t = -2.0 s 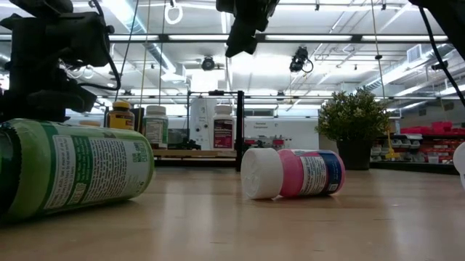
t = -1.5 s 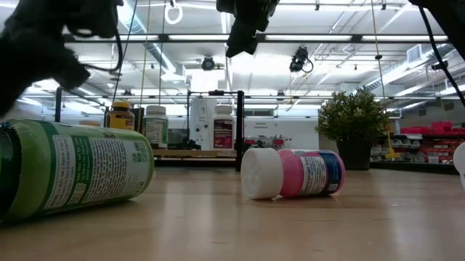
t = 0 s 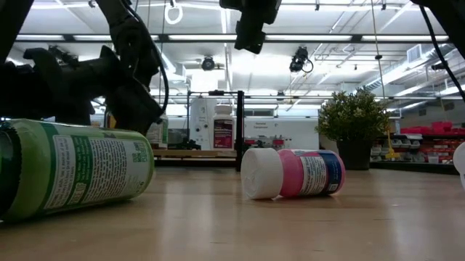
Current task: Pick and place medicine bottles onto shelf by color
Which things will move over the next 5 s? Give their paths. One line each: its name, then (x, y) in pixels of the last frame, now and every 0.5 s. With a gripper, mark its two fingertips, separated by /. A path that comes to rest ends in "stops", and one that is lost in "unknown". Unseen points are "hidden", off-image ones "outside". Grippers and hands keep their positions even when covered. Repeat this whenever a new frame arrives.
white medicine bottle: hidden hidden hidden hidden hidden hidden (152, 164) (182, 163) stops
robot's left gripper: outside (2, 133)/outside (67, 104)/(68, 99) (101, 50)/(122, 36) (1, 106)/(15, 111) outside (156, 156)/(158, 155) (167, 137)/(168, 137) (147, 103)/(148, 102) (142, 66)/(145, 62) (134, 57)/(140, 47)
robot's right gripper: (240, 31)/(237, 47) (240, 31)/(237, 47) (257, 41)/(253, 55) (252, 36)/(247, 49) (248, 36)/(244, 49) (251, 36)/(247, 50) (265, 42)/(259, 56) (270, 101)/(272, 115) (190, 101)/(199, 113) (172, 103)/(193, 118) (163, 164)/(199, 175)

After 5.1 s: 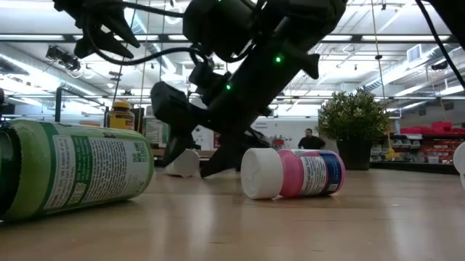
white medicine bottle: (182, 163) (182, 163) (182, 163) (182, 163) (179, 105) (193, 64) (198, 78) (201, 87) (197, 83) (190, 76) (189, 77)
robot's left gripper: (134, 57)/(140, 47) (134, 56)/(139, 46) (134, 56)/(139, 46) (134, 55)/(139, 46) (136, 51)/(141, 41) (141, 19)/(144, 9) (142, 3)/outside (152, 35)/(154, 29) (168, 76)/(170, 74) (186, 74)/(188, 80) (185, 77)/(191, 81)
robot's right gripper: (167, 162)/(203, 173) (173, 156)/(207, 164) (175, 158)/(205, 166) (181, 170)/(201, 175) (185, 106)/(199, 113) (203, 62)/(210, 71) (212, 77)/(217, 85) (211, 79)/(216, 87) (207, 74)/(217, 85) (197, 64)/(207, 78) (194, 61)/(204, 75)

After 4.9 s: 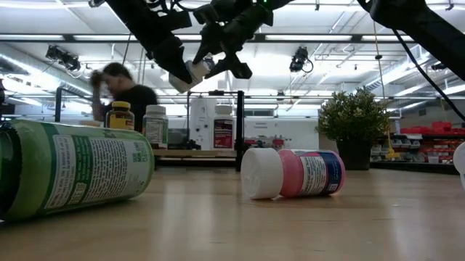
white medicine bottle: (189, 76) (187, 81) (186, 85) (179, 98) (176, 122) (194, 125) (216, 124) (222, 133) (225, 134) stops
robot's left gripper: (185, 77)/(191, 82) (186, 79)/(189, 81) (181, 82)/(188, 81) (180, 102)/(189, 101) (173, 129)/(182, 129) (191, 138)/(202, 138) (214, 141)/(225, 140) (213, 147)/(226, 147) (209, 137)/(225, 137) (190, 116)/(204, 115) (142, 81)/(143, 48)
robot's right gripper: (194, 62)/(204, 75) (193, 60)/(204, 75) (198, 49)/(208, 66) (209, 21)/(217, 39) (209, 17)/(217, 35) (209, 18)/(217, 36) (214, 21)/(223, 38) (216, 23)/(225, 40) (226, 18)/(234, 36) outside/(257, 6) outside/(277, 4)

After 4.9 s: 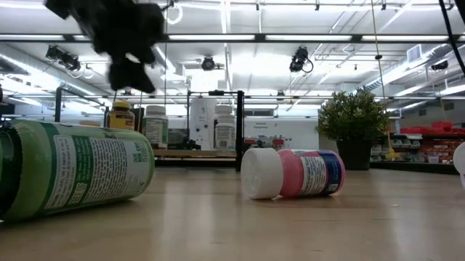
pink bottle with white cap: (293, 173) (293, 173) (293, 173) (293, 173) (289, 173) (289, 173) (282, 160) (269, 139) (255, 119) (251, 1) hidden
robot's left gripper: (156, 93)/(156, 67) (120, 63)/(125, 20) (137, 44)/outside (161, 27)/outside (164, 28)/outside (165, 28)/outside (170, 31)/outside (177, 35)/(188, 1) (183, 33)/(192, 0) outside outside
robot's right gripper: outside outside/(285, 5) (287, 6)/(271, 36) (336, 95)/(306, 114) (325, 141)/(298, 148) (316, 150)/(285, 157) (309, 165)/(285, 168) (301, 182)/(283, 181) (288, 164)/(276, 166) outside/(236, 10) outside

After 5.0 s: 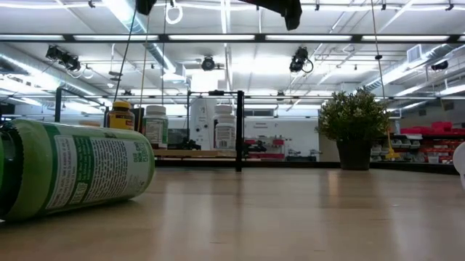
pink bottle with white cap: hidden hidden hidden (238, 1) (235, 3) (230, 7) (185, 52) (139, 94) (126, 110) (131, 125) (128, 133)
robot's left gripper: outside outside outside outside outside outside (186, 43)/(192, 32) (149, 83)/(153, 82) (131, 100)/(139, 102) (134, 117)/(143, 119) (130, 122)/(140, 125)
robot's right gripper: outside outside outside/(233, 0) outside/(234, 6) outside/(235, 9) outside/(238, 20) (240, 17)/(246, 41) (241, 13)/(246, 40) (243, 17)/(247, 43) (247, 19)/(250, 46) (249, 20)/(251, 48)

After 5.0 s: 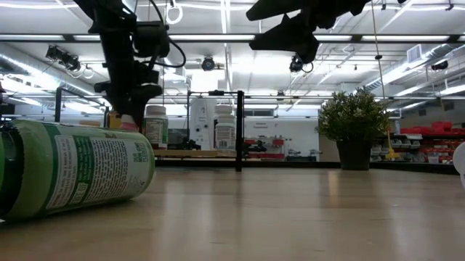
green bottle with green cap: (67, 169) (67, 169) (67, 169) (67, 169) (67, 169) (67, 169) (67, 169) (66, 169) (73, 169) (116, 165) (134, 165)
robot's left gripper: (130, 122)/(140, 125) (125, 124)/(138, 127) (123, 117)/(139, 121) (125, 93)/(141, 89) (122, 57)/(140, 29) (67, 63)/(89, 5) (7, 87)/(17, 17) (60, 134)/(86, 91) (93, 179)/(124, 153) (170, 167)/(185, 159) (180, 88)/(198, 60)
robot's right gripper: (249, 20)/(251, 48) (251, 24)/(253, 51) (251, 24)/(253, 51) (253, 29)/(256, 55) (307, 86)/(305, 103) (289, 56)/(286, 81) (285, 50)/(280, 74) (291, 58)/(287, 81) (295, 64)/(291, 86) (296, 66)/(292, 88) (289, 70)/(289, 90)

